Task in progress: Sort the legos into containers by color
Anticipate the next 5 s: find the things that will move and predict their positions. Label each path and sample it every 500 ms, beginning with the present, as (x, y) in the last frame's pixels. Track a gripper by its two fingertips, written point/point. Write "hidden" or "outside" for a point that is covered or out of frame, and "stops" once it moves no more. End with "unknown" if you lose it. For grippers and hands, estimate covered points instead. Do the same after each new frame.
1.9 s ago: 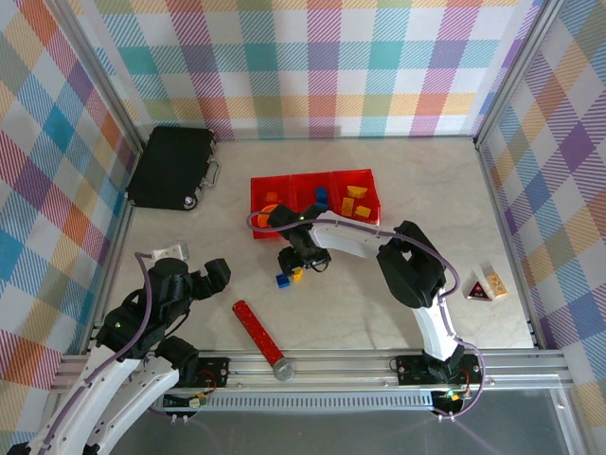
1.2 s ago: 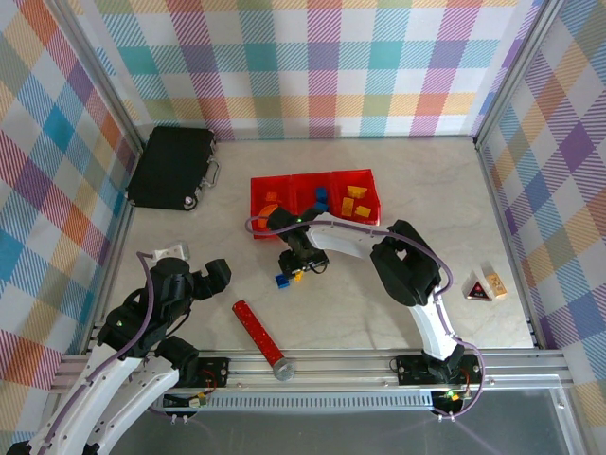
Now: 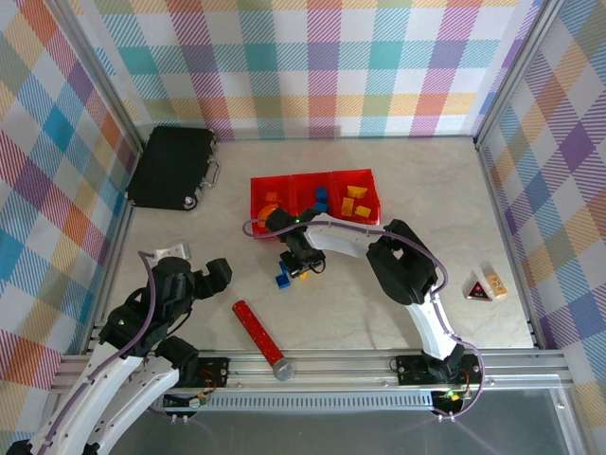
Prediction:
yellow lego brick: (302, 273) (334, 236) (357, 205) (351, 199) (351, 201) hidden hidden (351, 201) stops
robot's left gripper: (191, 275)/(223, 264) (192, 275)/(224, 264) (193, 276)/(226, 265) (196, 277)/(229, 267) (201, 277)/(234, 267) (214, 279)/(245, 270) (234, 285)/(265, 281) (254, 277)/(287, 278) (266, 282)/(297, 278) (270, 282)/(296, 276) (274, 280)/(291, 276)
robot's right gripper: (297, 272)/(307, 267) (311, 242)/(321, 238) (350, 193)/(361, 191) (347, 195)/(358, 192) (347, 196)/(361, 191) (345, 189)/(363, 185) (351, 221)/(380, 219) (356, 233)/(387, 229) (359, 237)/(390, 233) stops

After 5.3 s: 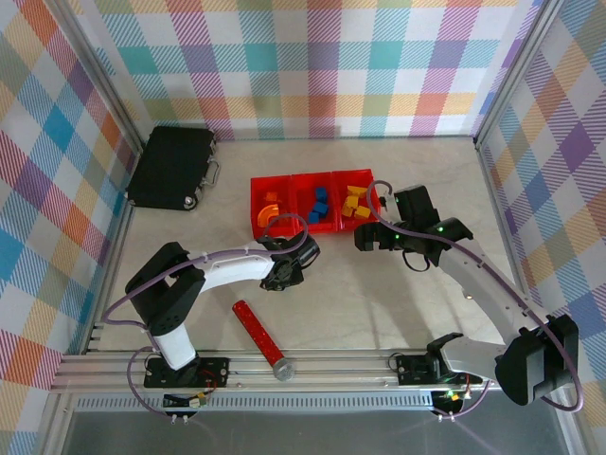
robot's left gripper: (276, 280)/(289, 276) (289, 270)/(300, 269) (301, 211)/(312, 211) (302, 189)/(313, 188) (301, 177)/(323, 176) (281, 183)/(315, 184) (262, 221)/(292, 236) (284, 227)/(298, 253) (283, 248)/(294, 273) (283, 243)/(295, 265) (281, 251)/(290, 270)
robot's right gripper: (360, 237)/(392, 234) (360, 237)/(392, 234) (362, 234)/(395, 231) (363, 236)/(396, 233) (364, 237)/(397, 235) (366, 237)/(399, 235) (369, 249)/(402, 246) stops

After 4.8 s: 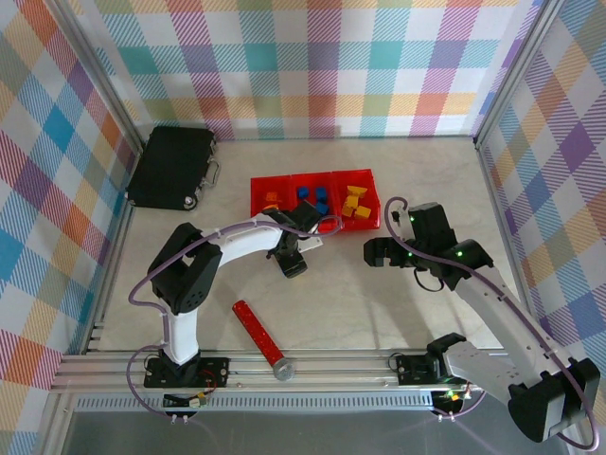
robot's left gripper: (282, 247)/(293, 268) (281, 254)/(290, 270) (284, 259)/(290, 269) (297, 220)/(305, 227) (312, 180)/(321, 184) (306, 188)/(317, 192) (306, 189)/(323, 196) (282, 168)/(315, 180) (192, 218)/(227, 215) (170, 241)/(201, 228) (189, 231)/(218, 226)
robot's right gripper: (369, 251)/(401, 248) (369, 251)/(401, 249) (369, 251)/(401, 249) (369, 251)/(401, 249) (369, 250)/(401, 248) (369, 250)/(401, 248) (369, 250)/(401, 248) (388, 246)/(424, 246) (414, 237)/(450, 243) (411, 233)/(445, 238) (401, 223)/(432, 224)

